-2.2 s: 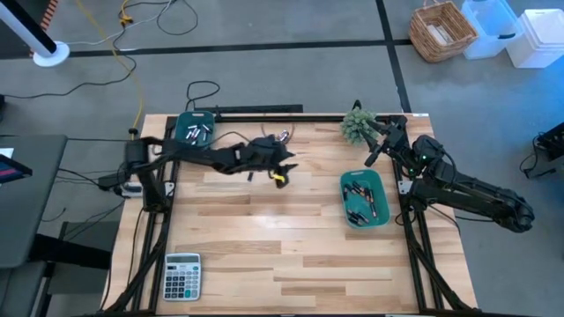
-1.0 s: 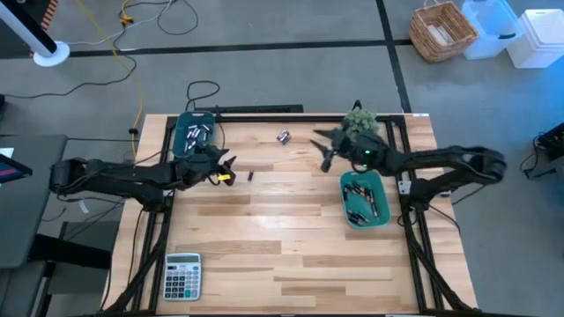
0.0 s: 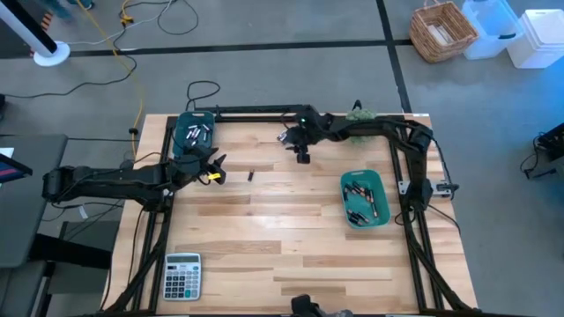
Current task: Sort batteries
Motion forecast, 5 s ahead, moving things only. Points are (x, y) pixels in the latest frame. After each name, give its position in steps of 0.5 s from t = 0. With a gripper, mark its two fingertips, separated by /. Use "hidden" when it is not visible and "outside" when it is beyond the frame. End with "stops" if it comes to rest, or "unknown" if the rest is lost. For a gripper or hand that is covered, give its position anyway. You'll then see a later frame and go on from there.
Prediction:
black and copper battery: (286, 139) hidden hidden hidden hidden hidden hidden (287, 142) (295, 150) (304, 158) (314, 168)
silver battery: (281, 136) (281, 136) (280, 135) (276, 132) stops
robot's right gripper: (285, 150)/(285, 141) (283, 147)/(281, 139) (287, 145)/(285, 137) (287, 147)/(285, 140) (290, 150)/(288, 144) (290, 148)/(289, 146) (289, 147)/(288, 145) (285, 145)/(285, 143) (293, 145)/(293, 144) (300, 158)/(300, 157) (316, 170)/(315, 169)

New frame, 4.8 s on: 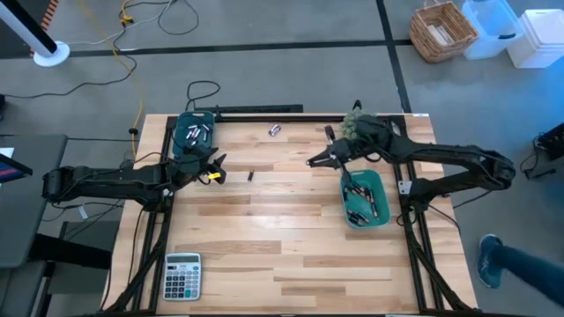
black and copper battery: (308, 163) (321, 171) (334, 173) (347, 177) (352, 180) (350, 190) (349, 199) stops
robot's left gripper: (219, 148)/(226, 154) (219, 148)/(226, 154) (219, 148)/(226, 154) (219, 148)/(226, 154) (220, 147)/(227, 153) (220, 147)/(227, 153) (223, 149)/(229, 155) (239, 142)/(245, 147) (261, 126)/(266, 131) (268, 120)/(273, 125) (270, 123)/(274, 127)
robot's right gripper: (310, 166)/(309, 164) (321, 174)/(321, 172) (334, 176)/(334, 174) (354, 180)/(354, 179) (353, 185)/(354, 183) (352, 183)/(355, 177) (348, 175)/(352, 168) (335, 157)/(339, 150) (326, 159)/(330, 151) stops

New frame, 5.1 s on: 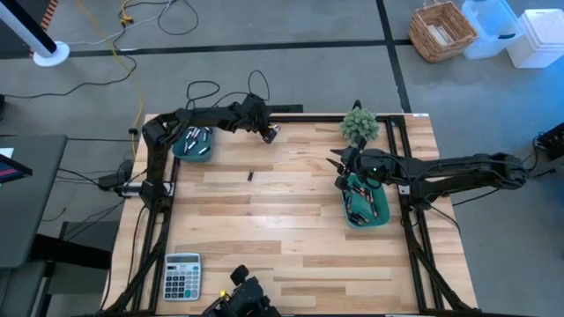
silver battery: (273, 129) (274, 130) (274, 131) (274, 132) (274, 133) (279, 133) (282, 138) (279, 157) (278, 172) (285, 168) (291, 154)
silver battery: (276, 131) (278, 132) (281, 134) (284, 136) (287, 138) (290, 140) (292, 142) (295, 143) stops
robot's left gripper: (269, 124)/(273, 129) (269, 127)/(273, 131) (269, 131)/(272, 135) (269, 132)/(271, 134) (273, 136)/(274, 138) (275, 132)/(276, 134) (280, 137)/(280, 139) (276, 160)/(275, 162) (275, 169)/(273, 171) (284, 171)/(282, 173) (289, 147)/(289, 149)

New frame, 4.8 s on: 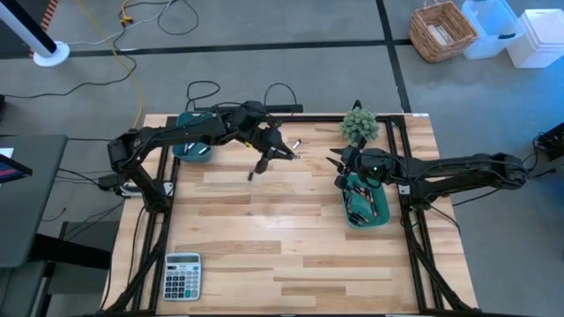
silver battery: (295, 157) (284, 151) (273, 146) (243, 139) (216, 130) hidden hidden hidden hidden hidden (196, 133)
robot's left gripper: (292, 157)/(291, 159) (281, 142)/(281, 145) (271, 143)/(272, 146) (241, 138)/(242, 140) (215, 131)/(216, 132) (200, 132)/(202, 134) (195, 134)/(198, 136) (192, 134)/(197, 136) (238, 130)/(242, 134) (256, 141)/(259, 145) (250, 149)/(253, 153)
robot's right gripper: (326, 158)/(330, 150) (326, 158)/(330, 150) (326, 158)/(330, 150) (326, 157)/(330, 150) (326, 157)/(330, 149) (326, 157)/(330, 149) (326, 157)/(330, 149) (326, 157)/(330, 149) (326, 157)/(330, 149) (311, 157)/(314, 149) (298, 152)/(298, 142)

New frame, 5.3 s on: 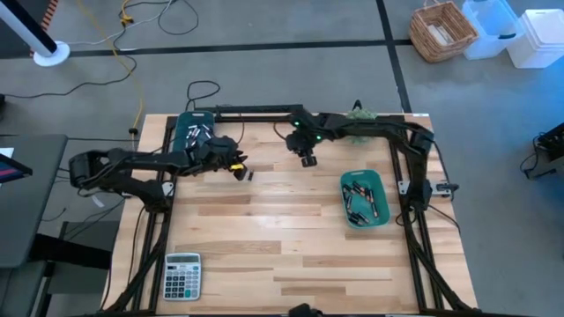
robot's left gripper: (245, 152)/(248, 156) (237, 154)/(241, 158) (232, 150)/(236, 154) (218, 146)/(223, 149) stops
robot's right gripper: (293, 154)/(291, 145) (281, 158)/(278, 149) (260, 169)/(255, 161) (251, 182)/(245, 175) (253, 183)/(248, 175) (257, 180)/(253, 172) (256, 177)/(254, 173) (255, 176)/(254, 174) (257, 177)/(256, 174) (256, 175)/(255, 172) (256, 168)/(255, 165)

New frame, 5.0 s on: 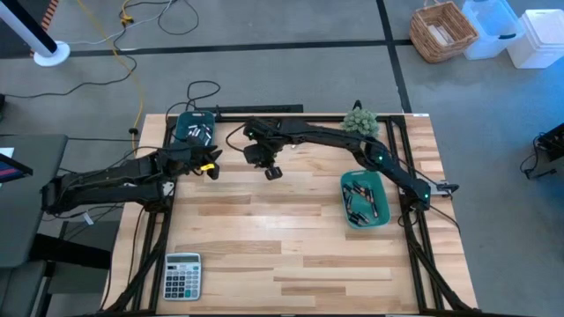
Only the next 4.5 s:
black battery: hidden hidden hidden (284, 166) (288, 170) (288, 170) (292, 176) (305, 182) (309, 176) (312, 170)
robot's right gripper: (255, 168)/(254, 165) (268, 165)/(267, 162) (276, 168)/(274, 164) (285, 171)/(283, 168) (289, 173)/(287, 170) (289, 172)/(287, 169) (293, 180)/(291, 177) (307, 188)/(304, 185) (307, 183)/(305, 180) (314, 173)/(312, 170)

